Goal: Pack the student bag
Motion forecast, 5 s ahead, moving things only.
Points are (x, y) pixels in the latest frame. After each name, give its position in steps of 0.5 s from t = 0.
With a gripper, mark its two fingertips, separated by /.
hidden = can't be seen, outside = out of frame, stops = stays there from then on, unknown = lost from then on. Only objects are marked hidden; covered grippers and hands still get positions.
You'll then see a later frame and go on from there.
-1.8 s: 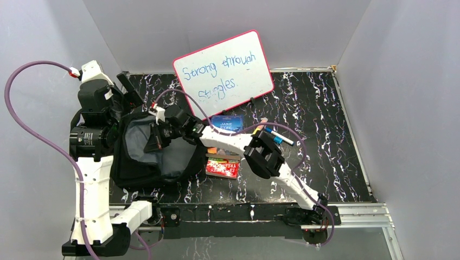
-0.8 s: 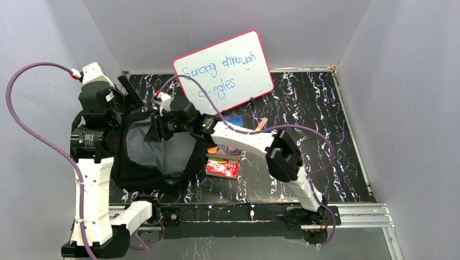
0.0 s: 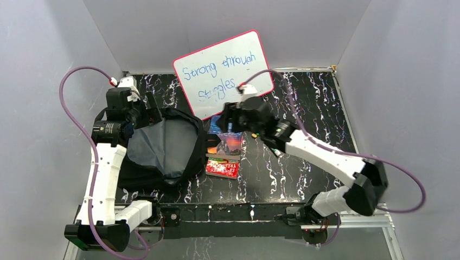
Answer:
blue Jane Eyre book: (225, 136) (225, 136) (225, 136) (225, 136) (225, 136) (226, 136) (227, 133) (239, 127) (250, 132) (244, 146) (244, 144)
left gripper: (150, 93)/(139, 98) (157, 97)/(146, 101) (159, 101)/(148, 104) (159, 101)/(149, 104) (159, 101)/(149, 104) (159, 100)/(155, 107) (158, 97)/(172, 112) (164, 89)/(186, 108) (196, 92)/(214, 114) (218, 108)/(225, 126) (228, 120)/(235, 136)
right gripper: (218, 124)/(225, 131) (251, 99)/(244, 123) (251, 101)/(238, 126) (235, 124)/(244, 132) (232, 125)/(243, 132) (233, 124)/(240, 129) (234, 121)/(239, 125) (243, 116)/(246, 120) (252, 122)/(256, 126) (249, 135)/(252, 137) (248, 134)/(253, 128)

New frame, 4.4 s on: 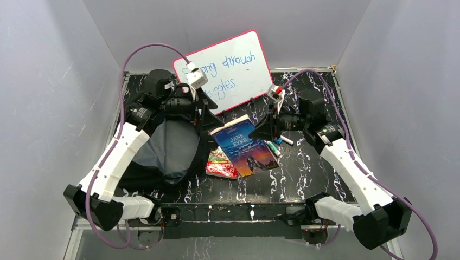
blue Jane Eyre book: (244, 146) (244, 144) (244, 143) (236, 129) (234, 119) (242, 116) (243, 117) (242, 124) (245, 129) (247, 132) (247, 132)
left gripper: (217, 106)/(224, 124) (226, 118)/(233, 134) (234, 130)/(239, 138) (227, 125)/(231, 126) (223, 121)/(226, 117) (226, 118)/(229, 113) (218, 113)/(224, 112) (176, 97)/(196, 111) (196, 127)/(191, 143) (192, 134)/(185, 150) (188, 136)/(181, 149)
right gripper: (249, 136)/(252, 139) (248, 134)/(253, 129) (247, 133)/(254, 121) (255, 128)/(265, 118) (258, 124)/(268, 116) (254, 121)/(258, 117) (253, 122)/(256, 119) (252, 129)/(255, 126) (253, 133)/(255, 130) stops

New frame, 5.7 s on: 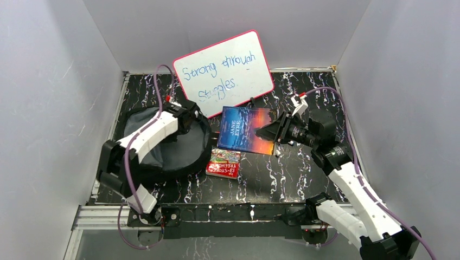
black backpack with grey lining: (163, 144) (170, 141) (172, 141) (172, 141) (172, 141) (172, 141) (170, 140) (169, 141) (167, 141) (165, 142) (162, 144)
blue Jane Eyre book: (248, 131) (241, 119) (216, 124) (193, 129) (175, 130) (159, 131) (153, 133) (155, 139) (153, 142) (153, 142) hidden
left gripper: (180, 134)/(175, 139) (170, 134)/(165, 136) (172, 133)/(167, 135) (171, 132)/(166, 134) (170, 130)/(165, 132) (168, 129)/(163, 131) (165, 127)/(160, 129) (158, 124)/(153, 126) (158, 123)/(151, 126) (173, 125)/(158, 129) (223, 152)/(211, 150)
right gripper: (255, 134)/(257, 131) (249, 122)/(251, 119) (223, 126)/(225, 123) (202, 130)/(204, 128) (184, 131)/(187, 129) (170, 131)/(172, 129) (163, 132)/(167, 128) (172, 132)/(178, 120) (208, 130)/(211, 109) (243, 150)/(249, 127) (242, 153)/(250, 131)

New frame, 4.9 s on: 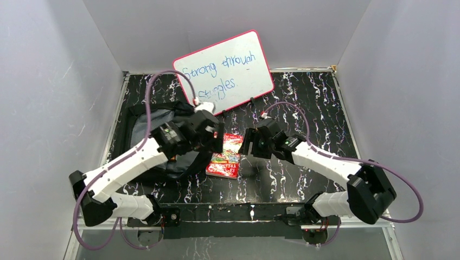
red Treehouse paperback: (225, 156) (225, 156) (225, 156) (225, 156) (225, 156) (225, 156) (227, 158) (231, 164) (231, 164) (237, 166) (243, 168)
left gripper: (220, 152)/(209, 150) (239, 152)/(222, 150) (241, 141)/(223, 139) (238, 135)/(221, 133) (238, 137)/(221, 134) (236, 138)/(219, 136) (236, 141)/(219, 139) (238, 146)/(220, 144) (237, 154)/(220, 151) (240, 164)/(223, 162) (245, 173)/(225, 172)
right gripper: (240, 153)/(248, 131) (250, 156)/(259, 135) (254, 159)/(265, 139) (251, 163)/(262, 142) (249, 164)/(262, 142) (248, 164)/(260, 142) (247, 164)/(260, 142) (248, 164)/(261, 142) (246, 166)/(259, 144) (249, 169)/(262, 148) (254, 172)/(266, 152)

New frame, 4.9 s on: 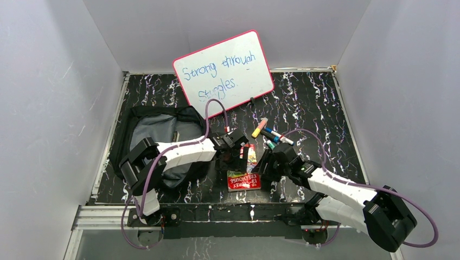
red Treehouse paperback: (243, 168) (244, 168) (245, 169) (249, 167) (254, 165) (248, 157) (247, 156) (247, 155) (248, 154) (252, 144) (248, 145)
left gripper: (244, 172)/(225, 171) (245, 177)/(225, 176) (245, 182)/(224, 181) (243, 179)/(228, 179) (242, 175)/(232, 177) (241, 165)/(235, 168) (242, 162)/(237, 166) (241, 161)/(237, 165) (230, 148)/(238, 162) (225, 126)/(240, 147) (232, 143)/(224, 155)
right gripper: (253, 171)/(266, 152) (256, 176)/(268, 155) (257, 180)/(270, 159) (259, 178)/(271, 158) (260, 174)/(274, 155) (262, 165)/(278, 152) (260, 164)/(269, 169) (259, 162)/(264, 174) (259, 159)/(263, 166) (263, 149)/(266, 153) (262, 148)/(266, 149)

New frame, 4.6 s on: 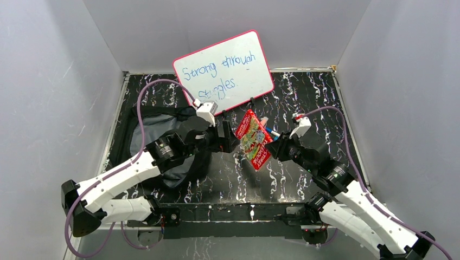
red Treehouse paperback: (254, 140) (247, 146) (243, 159) (240, 161) (238, 155) (230, 125) (230, 125) (231, 129) (231, 133) (239, 134) (251, 135)
left gripper: (226, 121)/(240, 142) (234, 150)/(219, 159) (229, 157)/(218, 152) (238, 159)/(234, 152) (238, 156)/(236, 150) (227, 127)/(226, 133) (227, 127)/(226, 135) (229, 131)/(226, 139) (229, 136)/(226, 143) (220, 132)/(224, 146) (205, 115)/(208, 140)
right gripper: (264, 146)/(267, 149) (262, 149)/(265, 149) (257, 158)/(262, 153) (257, 159)/(260, 152) (257, 156)/(263, 142) (276, 131)/(281, 142) (266, 126)/(268, 143) (253, 125)/(253, 143) (250, 131)/(252, 141) (256, 134)/(259, 140) (261, 135)/(264, 140)

